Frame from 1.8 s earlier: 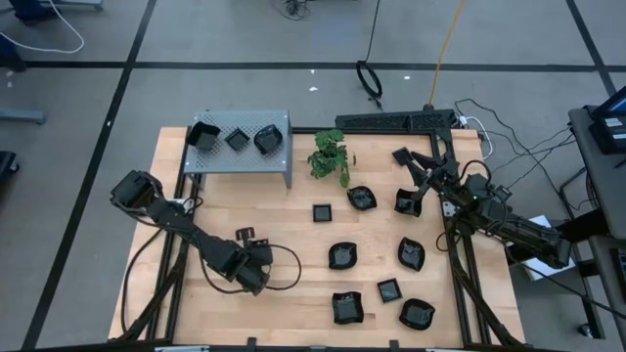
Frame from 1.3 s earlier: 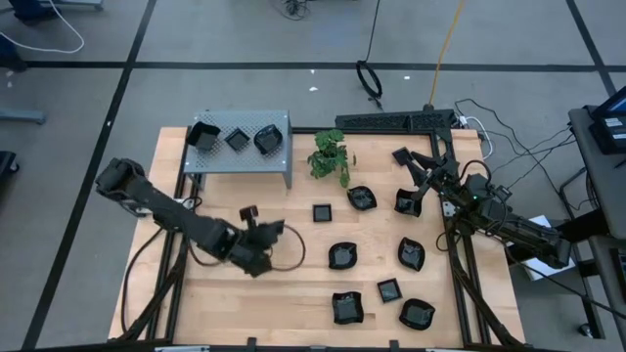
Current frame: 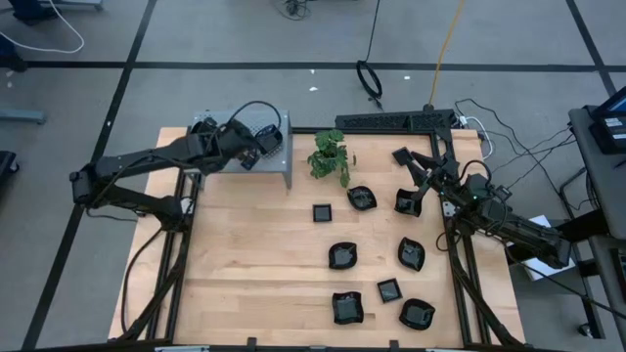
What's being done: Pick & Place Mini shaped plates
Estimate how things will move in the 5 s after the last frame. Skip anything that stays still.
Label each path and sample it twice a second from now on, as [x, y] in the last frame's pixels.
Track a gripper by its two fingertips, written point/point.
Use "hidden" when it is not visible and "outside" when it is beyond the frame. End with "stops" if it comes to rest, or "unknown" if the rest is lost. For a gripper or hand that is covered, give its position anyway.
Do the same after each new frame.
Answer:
robot's left gripper: [238, 134]/[238, 134] [239, 136]/[239, 136] [238, 137]/[239, 138] [244, 134]/[251, 140] [277, 170]/[282, 175] [284, 204]/[286, 211] [287, 225]/[288, 233] [307, 236]/[307, 247] [322, 241]/[317, 253] [330, 230]/[335, 240] [331, 234]/[336, 242]

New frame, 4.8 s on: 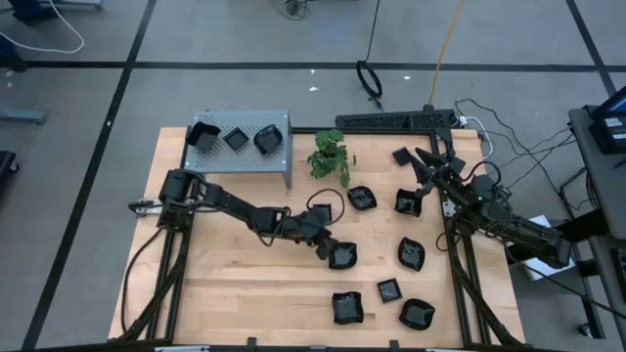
black curved plate: [342, 255] [342, 255] [342, 256] [341, 257] [326, 236] [293, 184] [268, 135] [270, 136] [271, 137] stops
robot's left gripper: [332, 233]/[338, 241] [330, 239]/[335, 248] [330, 244]/[335, 253] [332, 250]/[333, 251] [332, 234]/[333, 235] [279, 172]/[280, 172] [252, 130]/[252, 130] [256, 131]/[257, 131] [257, 131]/[257, 132] [251, 126]/[261, 128] [272, 150]/[279, 155]

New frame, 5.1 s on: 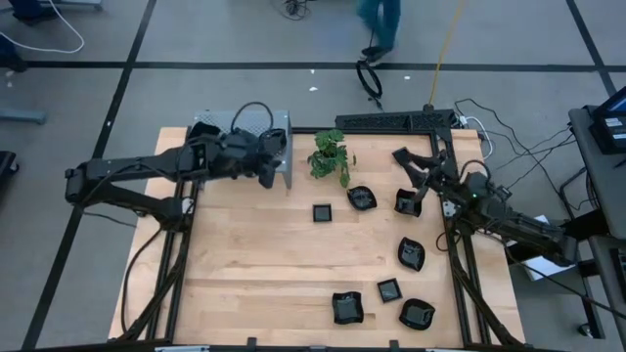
small black square plate: [322, 212] [322, 212] [322, 212] [322, 212] [322, 211] [324, 207] [306, 180] [276, 148] hidden hidden hidden
robot's left gripper: [275, 156]/[281, 161] [287, 184]/[291, 193] [313, 212]/[315, 223] [323, 216]/[324, 229] [323, 216]/[323, 221] [326, 220]/[326, 220] [315, 185]/[315, 185] [263, 142]/[263, 142] [244, 139]/[244, 139] [240, 139]/[241, 140] [239, 138]/[240, 139]
robot's right gripper: [406, 159]/[411, 152] [379, 175]/[382, 167] [373, 185]/[375, 176] stops

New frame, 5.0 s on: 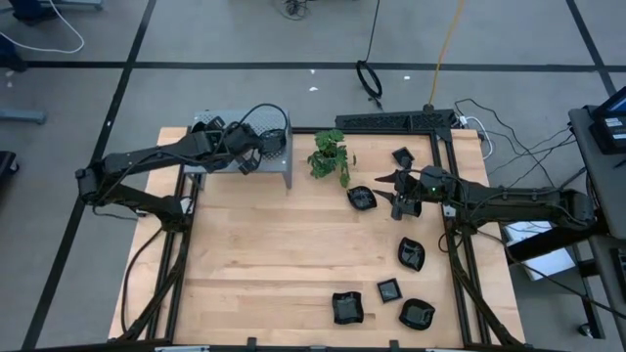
black leaf-shaped plate: [362, 198] [362, 198] [362, 198] [362, 198] [362, 198] [362, 198] [362, 198] [358, 201] [351, 208] [319, 213] [290, 216]
robot's left gripper: [239, 138]/[240, 139] [241, 138]/[247, 145] [239, 132]/[244, 139] [241, 136]/[247, 144] [260, 144]/[267, 150] [300, 174]/[303, 183] [310, 196]/[313, 206] [310, 197]/[313, 206] [312, 204]/[313, 214] [312, 213]/[313, 224] [310, 222]/[310, 233]
robot's right gripper: [373, 187]/[375, 177] [373, 187]/[375, 177] [373, 187]/[375, 178] [373, 187]/[375, 178] [374, 192]/[376, 183] [369, 214]/[369, 205] [364, 214]/[364, 205] [363, 209]/[362, 201] [354, 214]/[354, 214] [313, 232]/[313, 232] [292, 229]/[292, 228]

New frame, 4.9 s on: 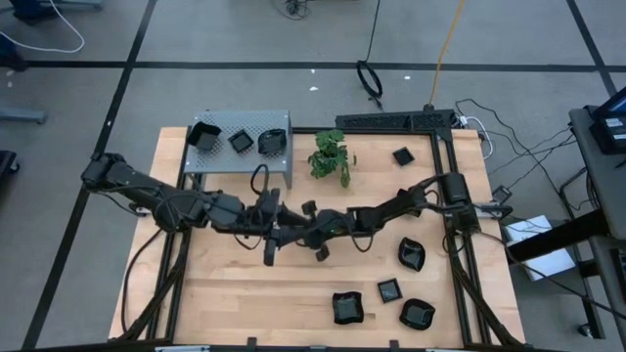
black flared square dish: [408, 202] [408, 202] [408, 202] [408, 202] [408, 202] [402, 203] [396, 203] [343, 213] [309, 227] [296, 235] [294, 237]
robot's left gripper: [311, 221]/[311, 231] [310, 223]/[310, 233] [299, 224]/[300, 235] stops
robot's right gripper: [291, 231]/[291, 231] [293, 230]/[292, 223] [321, 231]/[320, 222] [373, 218]/[375, 208] [394, 216]/[399, 205] [398, 213]/[402, 203] [394, 210]/[394, 210] [336, 225]/[336, 224] [299, 248]/[299, 248] [292, 254]/[292, 254] [294, 255]/[291, 247]

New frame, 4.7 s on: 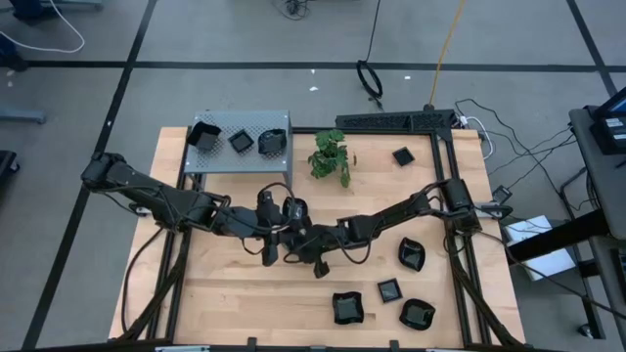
black flared square dish: [294, 237] [294, 238] [294, 238] [294, 238] [294, 238] [294, 238] [294, 238] [294, 238] [294, 238] [288, 241] [281, 243]
black leaf-shaped plate: [411, 254] [411, 254] [411, 254] [411, 254] [411, 254] [410, 252] [405, 245] [384, 238] [345, 230] [312, 227] [300, 229]
robot's right gripper: [291, 252]/[290, 250] [303, 255]/[299, 245] [362, 242]/[362, 232] [397, 253]/[402, 245] [397, 251]/[402, 242] [404, 254]/[409, 245] [410, 249]/[411, 247] [393, 247]/[393, 247] [342, 235]/[342, 235] [307, 237]/[307, 237] [306, 236]/[306, 236]

